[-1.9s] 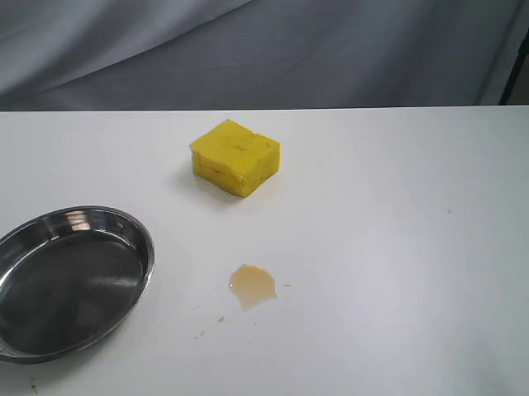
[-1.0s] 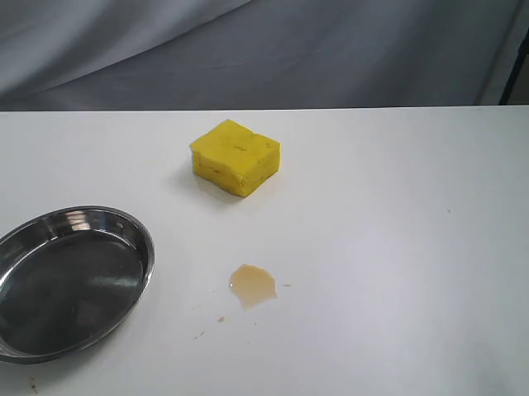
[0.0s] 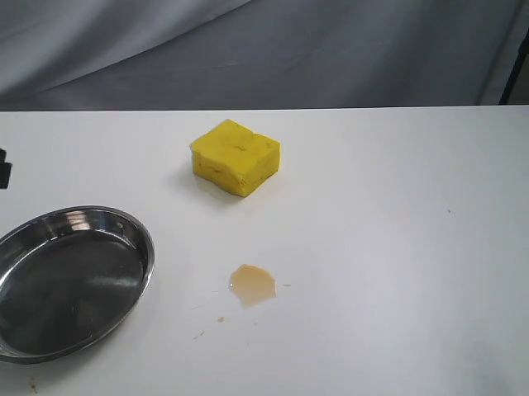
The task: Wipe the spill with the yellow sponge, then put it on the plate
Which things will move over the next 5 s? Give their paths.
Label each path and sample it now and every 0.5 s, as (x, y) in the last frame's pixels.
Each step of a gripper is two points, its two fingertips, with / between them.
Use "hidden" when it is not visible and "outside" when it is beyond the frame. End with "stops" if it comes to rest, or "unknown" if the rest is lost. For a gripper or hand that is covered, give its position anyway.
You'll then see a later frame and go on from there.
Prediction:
yellow sponge: (236, 158) (236, 158) (236, 158) (234, 158) (233, 163) (212, 162) (253, 200) (271, 289) (239, 288) (235, 278) (224, 264)
robot's left gripper: outside (114, 122)/(114, 122) (230, 121)/(239, 122) (248, 154)/(274, 162) (252, 171)/(254, 172) (228, 160)/(230, 161) (286, 192)/(287, 193) (311, 313)/(312, 315) (270, 323)/(272, 325) (237, 265)/(238, 266) (317, 351)/(318, 353)

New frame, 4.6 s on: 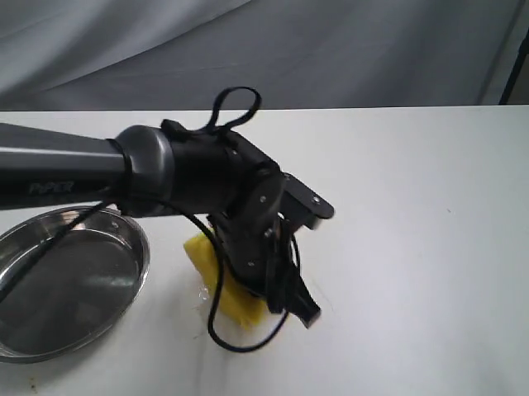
yellow sponge: (236, 277) (221, 260) (206, 243) (194, 229) (194, 229) (194, 229) (200, 231) (218, 238) (263, 289) (242, 340) (200, 334)
robot's left gripper: (272, 298)/(273, 299) (310, 342)/(311, 344) (233, 252)/(234, 252) (230, 241)/(231, 242) (295, 339)/(296, 340) (264, 280)/(265, 280) (203, 216)/(204, 216) (234, 240)/(235, 240) (303, 321)/(305, 322) outside (207, 379)/(208, 380)

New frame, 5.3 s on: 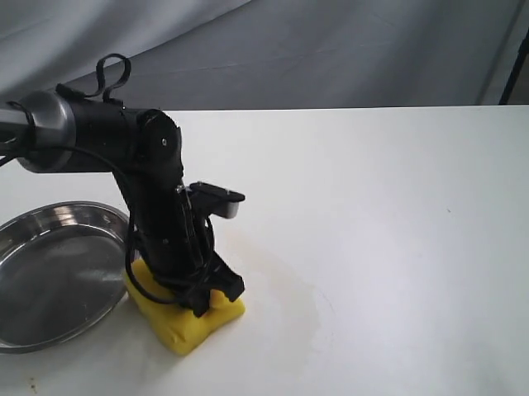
yellow sponge: (184, 302) (234, 280) (268, 267) (244, 278) (235, 263) (233, 260) (231, 259) (231, 260) (233, 260) (252, 242) (251, 241)
robot's left gripper: (202, 315)/(203, 315) (277, 215)/(278, 215) (299, 295)/(300, 296) (252, 300)/(253, 302) (242, 269)/(273, 303) (235, 230)/(285, 246) (253, 221)/(300, 226) (243, 228)/(289, 236) (253, 249)/(281, 255) (278, 243)/(280, 244) (301, 202)/(303, 203)

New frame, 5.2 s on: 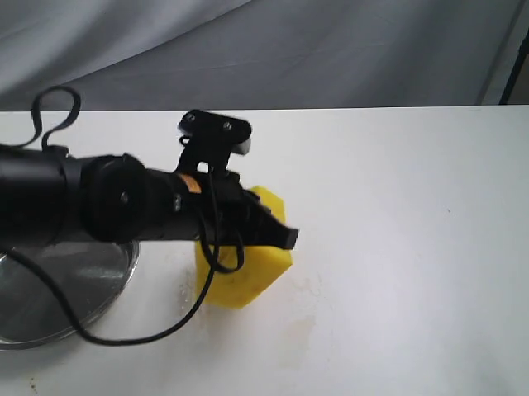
yellow sponge: (243, 248) (229, 282) (283, 272) (286, 279) (269, 284) (271, 274) (242, 253) (213, 231) (222, 270) (212, 275) (218, 271)
robot's left gripper: (274, 217)/(275, 218) (255, 256)/(256, 257) (327, 253)/(328, 254) (308, 242)/(309, 242) (273, 252)/(287, 257) (263, 228)/(289, 242) (239, 217)/(240, 218) (199, 202)/(206, 209) (255, 240)/(256, 241) (187, 231)/(215, 262) (148, 212)/(182, 252)

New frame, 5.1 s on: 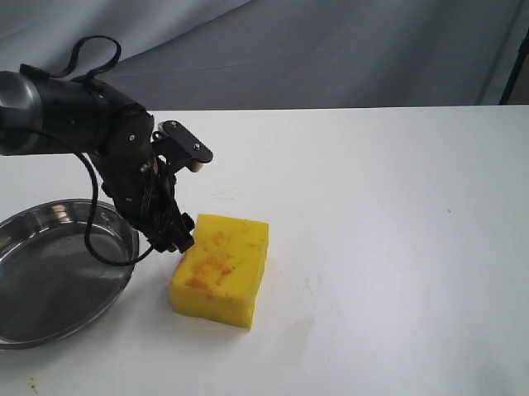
yellow sponge: (221, 270) (221, 271) (221, 272) (232, 291) (264, 323) (282, 323) (275, 310) (268, 296) (235, 265) (196, 228) (212, 236)
robot's left gripper: (147, 210)/(180, 248) (173, 200)/(182, 206) (217, 243)/(237, 263) (234, 268)/(235, 269) (286, 337)/(287, 338) (257, 278)/(258, 279) (197, 217)/(198, 217) (260, 269)/(261, 270) (325, 359)/(326, 360) (196, 224)/(198, 224) (208, 223)/(209, 223)

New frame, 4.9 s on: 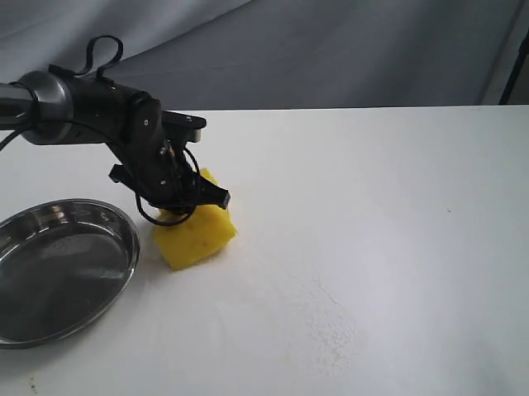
yellow sponge: (193, 220) (288, 300) (321, 347) (217, 246) (176, 219) (261, 257) (311, 313) (197, 282) (262, 349) (271, 348) (202, 280)
robot's left gripper: (191, 217)/(192, 217) (296, 298)/(297, 299) (332, 344)/(333, 345) (205, 225)/(206, 225) (160, 209)/(161, 209) (255, 244)/(256, 244) (334, 331)/(336, 332) (195, 263)/(196, 263) (248, 326)/(249, 327) (294, 376)/(295, 377) (201, 271)/(202, 271)

